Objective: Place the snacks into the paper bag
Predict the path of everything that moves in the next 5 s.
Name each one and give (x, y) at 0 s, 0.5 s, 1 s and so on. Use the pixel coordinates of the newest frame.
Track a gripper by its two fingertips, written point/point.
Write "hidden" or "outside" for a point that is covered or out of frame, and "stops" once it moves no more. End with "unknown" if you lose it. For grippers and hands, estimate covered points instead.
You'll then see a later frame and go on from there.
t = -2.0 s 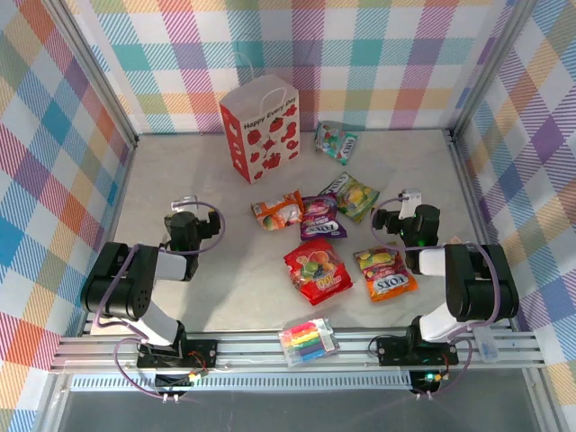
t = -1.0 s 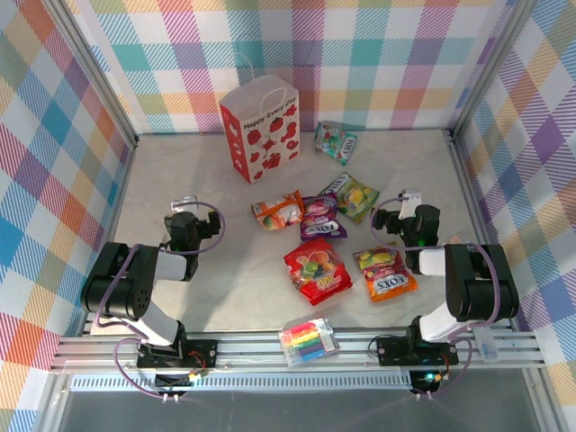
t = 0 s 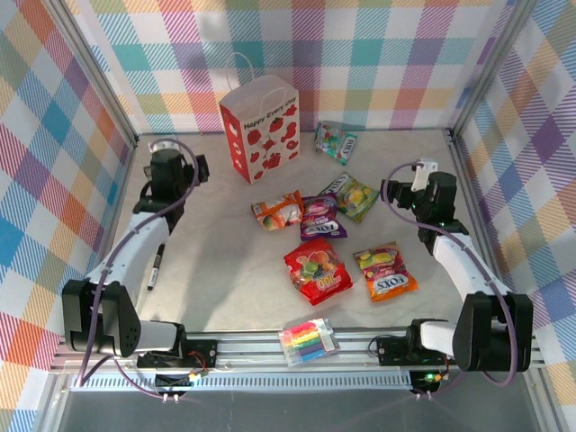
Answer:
red and white paper gift bag: (261, 128) (261, 128) (261, 128) (261, 128) (261, 128) (259, 131) (247, 146) (222, 168) (205, 166) (201, 175) (199, 180)
robot's left gripper: (162, 166)/(196, 159) (162, 141)/(190, 129) (200, 133)/(222, 122) (250, 117)/(276, 114) (248, 102)/(274, 105) (255, 97)/(255, 97) (233, 102)/(233, 102) (199, 114)/(199, 114) (191, 108)/(191, 108) (179, 146)/(183, 146) (165, 172)/(182, 175)
robot's right gripper: (387, 181)/(418, 182) (378, 170)/(409, 170) (368, 172)/(399, 172) (369, 176)/(400, 175) (373, 175)/(406, 174) (375, 177)/(408, 176) (378, 183)/(411, 183) (379, 184)/(412, 187) (377, 187)/(409, 191) (370, 191)/(401, 195) (365, 195)/(395, 199)

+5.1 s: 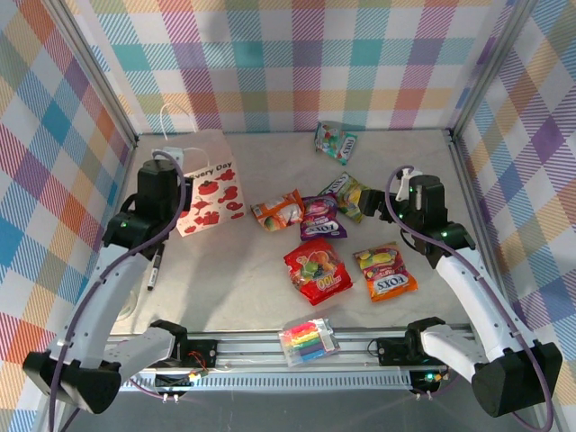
red and white paper gift bag: (199, 181) (199, 181) (199, 181) (199, 181) (199, 182) (199, 192) (197, 209) stops
robot's left gripper: (158, 177)/(181, 179) (167, 191)/(190, 190) (213, 180)/(236, 177) (194, 163)/(215, 157) (210, 155)/(213, 154) (202, 166)/(202, 166) (186, 200)/(193, 200) (170, 212)/(193, 207) (179, 213)/(203, 200) (179, 213)/(200, 199) (188, 212)/(202, 204)

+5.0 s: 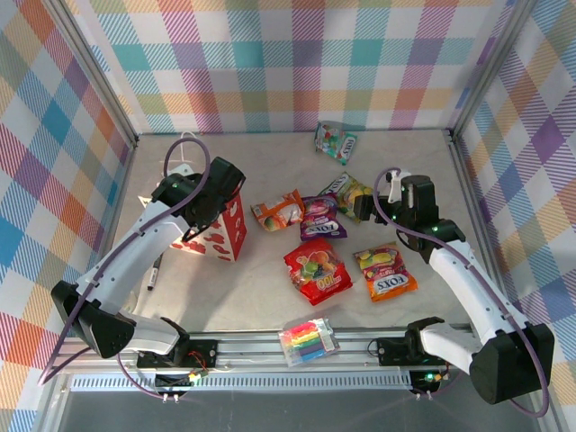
red and white paper gift bag: (197, 209) (205, 207) (212, 205) (230, 197) (238, 192) (229, 194) (221, 194) stops
robot's left gripper: (188, 212)/(202, 204) (191, 207)/(191, 207) (197, 199)/(198, 199) (209, 188)/(210, 187) (218, 183)/(219, 182) (194, 196)/(202, 191) (177, 193)/(199, 184) (157, 187)/(180, 177) (174, 180)/(195, 170) (181, 194)/(196, 186) (189, 188)/(191, 187)

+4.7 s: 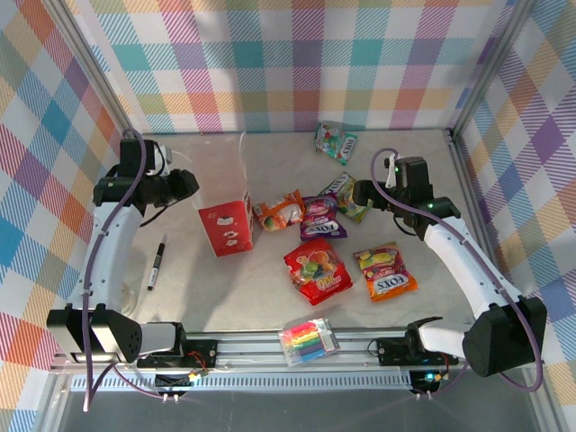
robot's left gripper: (184, 190)/(193, 186) (190, 187)/(191, 186) stops
robot's right gripper: (358, 190)/(390, 193) (357, 190)/(388, 193) (346, 165)/(376, 169) (336, 151)/(363, 152) (333, 161)/(358, 152) (330, 164)/(352, 152) (339, 157)/(349, 153) (344, 157)/(346, 156) (352, 156)/(353, 156) (360, 156)/(361, 155) (352, 150)/(353, 149)

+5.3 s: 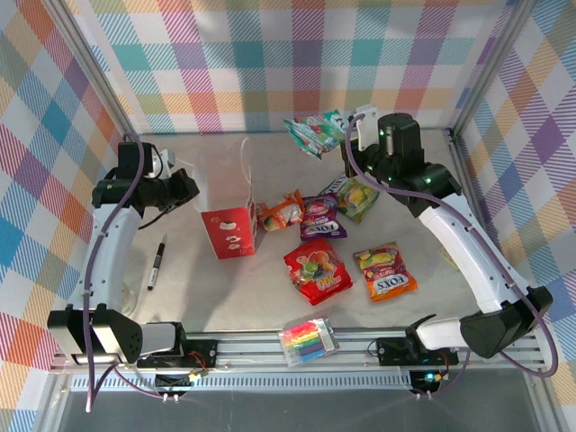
teal Fox's candy packet: (316, 133) (270, 138) (223, 142) (201, 149) (196, 155) (205, 166) (216, 166) (228, 168) (232, 167) (233, 170) (230, 179)
robot's right gripper: (343, 144)/(344, 144) (308, 136)/(309, 135) (255, 143)/(256, 142) (228, 145)/(228, 144) (222, 151)/(222, 151) (232, 161)/(233, 160) (243, 162)/(244, 161) (250, 158)/(251, 157) (251, 151)/(251, 150) (255, 155)/(255, 154) (240, 164)/(240, 163)

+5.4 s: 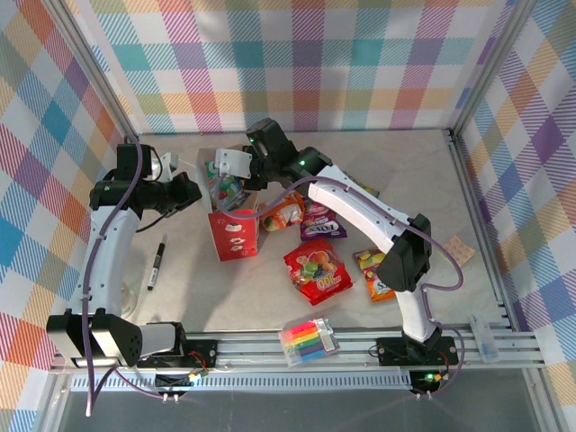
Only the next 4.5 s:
teal Fox's candy packet: (227, 186) (232, 191) (237, 195) stops
robot's right gripper: (236, 170)/(236, 167) (233, 169)/(238, 148) (258, 162)/(274, 133) (288, 197)/(310, 172) (324, 215)/(352, 205) (336, 211)/(361, 217) (330, 211)/(351, 223) (327, 212)/(348, 225) (319, 216)/(339, 229) (314, 216)/(332, 227)

